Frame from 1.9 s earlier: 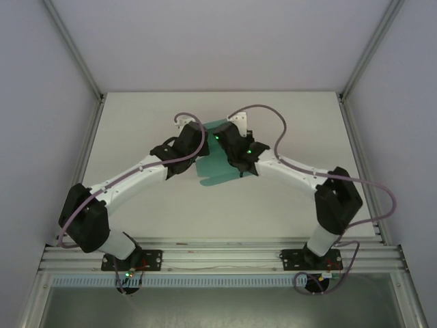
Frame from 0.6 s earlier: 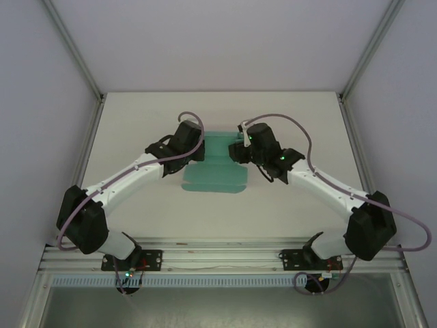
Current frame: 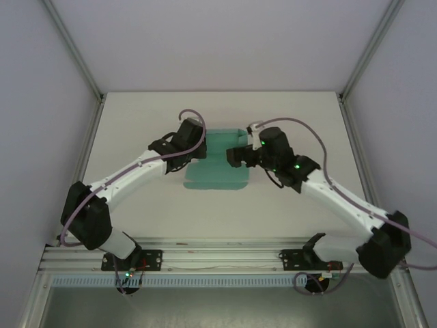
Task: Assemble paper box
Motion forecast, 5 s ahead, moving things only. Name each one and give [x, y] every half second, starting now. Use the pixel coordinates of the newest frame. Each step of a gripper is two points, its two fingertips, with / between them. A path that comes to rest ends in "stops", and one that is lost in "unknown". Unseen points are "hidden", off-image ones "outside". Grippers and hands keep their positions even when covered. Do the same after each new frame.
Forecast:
teal paper box: [220, 158] [220, 158] [222, 155] [226, 153] [231, 150] [232, 151] [232, 152] [225, 164] [218, 182] [213, 197] [211, 191]
robot's left gripper: [199, 143]/[200, 143] [200, 143]/[201, 143] [201, 142]/[202, 142] [204, 142]/[205, 142] [209, 138]/[210, 139] [214, 137]/[215, 137] [209, 141]/[210, 141] [207, 140]/[208, 140] [208, 170]/[209, 170] [207, 178]/[207, 178] [204, 174]/[204, 175]
robot's right gripper: [227, 156]/[247, 143] [243, 155]/[257, 146] [232, 147]/[241, 142] [236, 139]/[238, 138] [245, 133]/[246, 133] [252, 130]/[253, 129] [240, 136]/[245, 134] [236, 136]/[258, 128] [269, 151]/[295, 150] [278, 161]/[305, 162] [281, 162]/[308, 163]

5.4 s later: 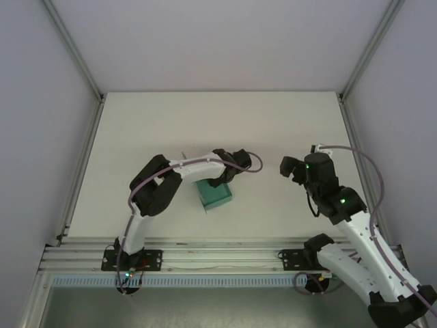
teal paper box: [209, 187] [209, 187] [209, 187] [204, 180] [216, 165] [228, 160] [230, 162] [230, 162] [231, 161] [231, 153] [231, 146]
robot's left gripper: [206, 165]/[212, 175] [202, 131]/[223, 147] [141, 158]/[165, 152] [139, 170]/[163, 162] [135, 168]/[159, 159] [152, 158]/[175, 154] [187, 141]/[203, 152] [210, 140]/[216, 152] [213, 143]/[216, 148] [213, 146]/[213, 146] [213, 135]/[213, 135]
robot's right gripper: [282, 163]/[309, 164] [268, 168]/[292, 162] [209, 174]/[211, 153] [203, 174]/[203, 169] [239, 167]/[242, 166] [238, 181]/[247, 180] [240, 160]/[260, 151] [245, 155]/[251, 146] [247, 153]/[250, 148] [249, 151]/[249, 151] [245, 135]/[245, 135]

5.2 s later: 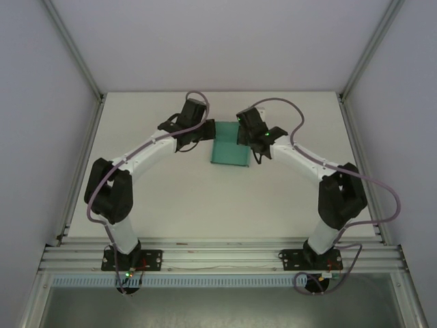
teal paper box: [231, 143] [230, 148] [229, 154] [229, 157] [229, 160] [226, 163] [227, 156] stops
robot's left gripper: [214, 128]/[215, 128] [215, 134]/[215, 134] [216, 148]/[216, 148] [209, 150]/[221, 151] [189, 140]/[212, 136] [201, 152]/[218, 145] [207, 159]/[220, 154] [210, 160]/[220, 157] [211, 157]/[216, 155] [208, 157]/[210, 156] [207, 156]/[211, 154]
robot's right gripper: [243, 133]/[244, 133] [241, 137]/[241, 137] [242, 148]/[243, 148] [246, 153]/[246, 153] [244, 155]/[244, 155] [238, 158]/[241, 157] [238, 168]/[252, 164] [255, 167]/[277, 165] [248, 155]/[266, 157] [233, 154]/[247, 157] [229, 151]/[234, 154]

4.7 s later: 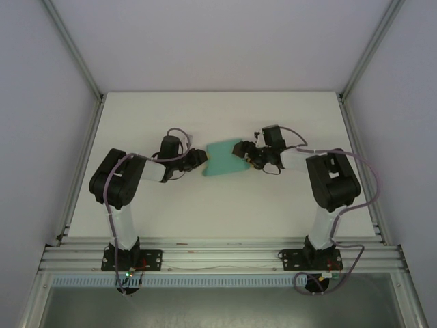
teal paper box: [226, 158] [228, 156] [229, 156] [227, 161] [225, 162] [227, 159] [228, 157] [225, 170] [227, 174] stops
robot's left gripper: [208, 157]/[210, 156] [204, 155]/[214, 152] [203, 134]/[215, 150] [213, 154]/[219, 178] [205, 149]/[212, 175] [208, 154]/[212, 168] [211, 153]/[213, 165] [208, 174]/[210, 183] [212, 173]/[214, 181] stops
robot's right gripper: [230, 155]/[241, 158] [230, 150]/[235, 153] [235, 150]/[240, 157] [233, 154]/[237, 163] [232, 153]/[235, 163] [233, 154]/[237, 163] [232, 146]/[240, 171] [272, 126]/[289, 138] [257, 156]/[272, 145] [244, 168]/[251, 158] [243, 164]/[243, 163]

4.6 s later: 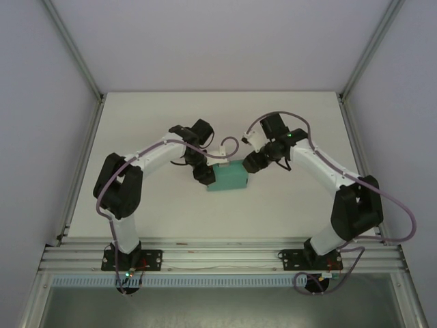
robot's left gripper: [214, 173]/[215, 181] [213, 173]/[215, 182] [214, 173]/[215, 181] [214, 173]/[215, 181] [212, 166]/[219, 185] [199, 160]/[212, 174] [205, 170]/[209, 172] [207, 172]/[208, 172] [207, 176]/[207, 176] stops
robot's right gripper: [243, 167]/[249, 158] [243, 163]/[244, 163] [243, 163]/[243, 163] [243, 164]/[243, 164] [242, 166]/[242, 166] [242, 167]/[242, 167] [241, 167]/[241, 167] [241, 168]/[242, 168] stops

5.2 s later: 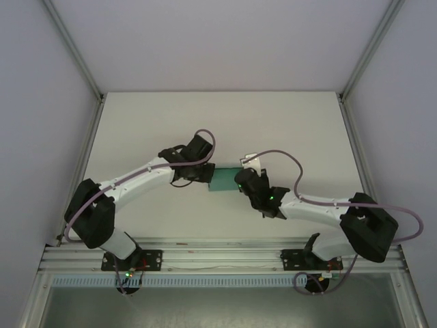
teal paper box: [229, 178] [235, 177] stops
robot's left gripper: [210, 176]/[211, 176] [217, 173]/[217, 173] [220, 171]/[220, 172] [215, 172]/[221, 175] [206, 173]/[221, 181] [203, 159]/[224, 161] [211, 174]/[222, 175] [219, 174]/[223, 174] [216, 169]/[224, 170] [198, 147]/[219, 148] [161, 161]/[184, 158]
robot's right gripper: [243, 171]/[244, 171] [241, 174]/[257, 168] [254, 157]/[269, 156] [253, 167]/[263, 167] [253, 168]/[261, 169] [252, 169]/[260, 169] [252, 169]/[259, 169] [255, 168]/[255, 168] [254, 167]/[257, 167] [235, 161]/[256, 150] [235, 181]/[237, 157]

